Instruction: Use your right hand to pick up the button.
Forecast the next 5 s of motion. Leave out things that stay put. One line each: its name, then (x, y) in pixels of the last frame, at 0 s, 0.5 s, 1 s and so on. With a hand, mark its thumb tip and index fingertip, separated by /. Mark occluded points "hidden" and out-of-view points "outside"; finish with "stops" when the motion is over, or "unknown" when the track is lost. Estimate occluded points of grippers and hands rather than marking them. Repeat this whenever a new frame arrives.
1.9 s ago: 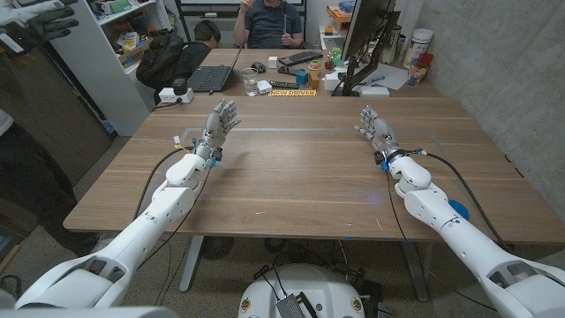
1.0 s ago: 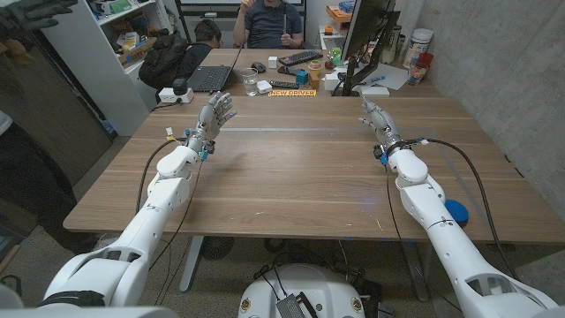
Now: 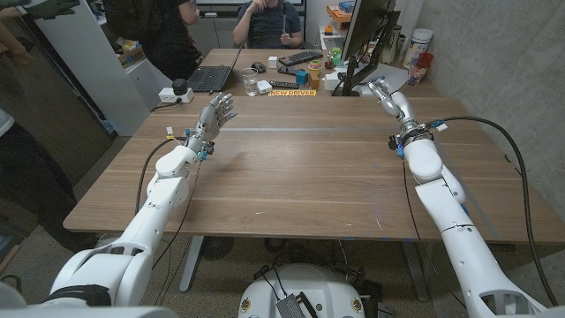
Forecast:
left robot hand: (237, 114)/(230, 95) (237, 113)/(231, 94) (239, 113)/(233, 94) (241, 113)/(236, 94) (243, 114)/(239, 95) (244, 115)/(241, 97) stops
right robot hand: (368, 85)/(373, 79) (377, 83)/(390, 74) (388, 84)/(408, 68) (404, 87)/(428, 65) (424, 93)/(455, 67) (441, 100)/(477, 71) (455, 110)/(496, 78) (467, 123)/(508, 91) (461, 136)/(500, 104) (457, 148)/(493, 117) (455, 161)/(489, 133)

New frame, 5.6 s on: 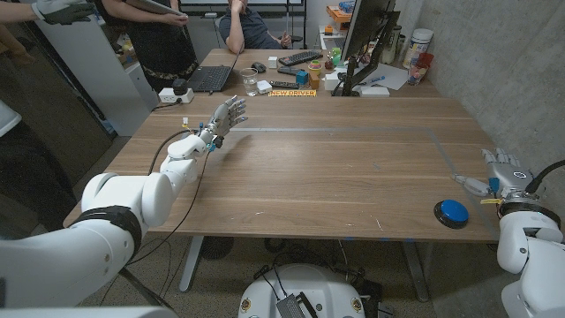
blue button with black base: (451, 214) (451, 214) (451, 214) (451, 214) (451, 214) (451, 214) (451, 214) (451, 213) (451, 213) (452, 206) (453, 195)
right robot hand: (453, 177)/(484, 151) (449, 186)/(478, 163) (443, 198)/(470, 175) (438, 202)/(462, 180) (433, 206)/(453, 184) (430, 210)/(449, 190) (430, 213)/(447, 195) (431, 213)/(446, 195) (432, 212)/(447, 192) (433, 205)/(447, 185) (434, 193)/(447, 175)

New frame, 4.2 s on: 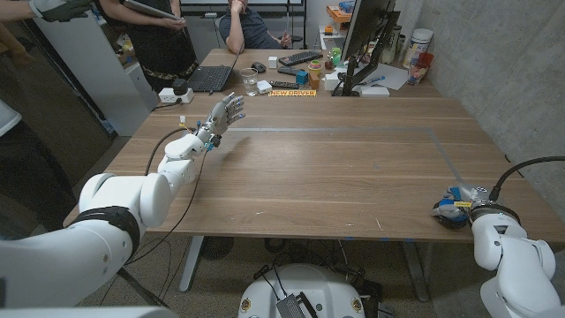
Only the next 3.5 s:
blue button with black base: (451, 213) (453, 202) (454, 190) (455, 178) (456, 167) (458, 159) (460, 151) (462, 145)
right robot hand: (432, 212)/(447, 191) (433, 200)/(447, 181) (434, 189)/(448, 170) (435, 178)/(449, 159) (436, 167)/(450, 148) (437, 159)/(452, 140) (438, 151)/(453, 132) (439, 144)/(454, 125)

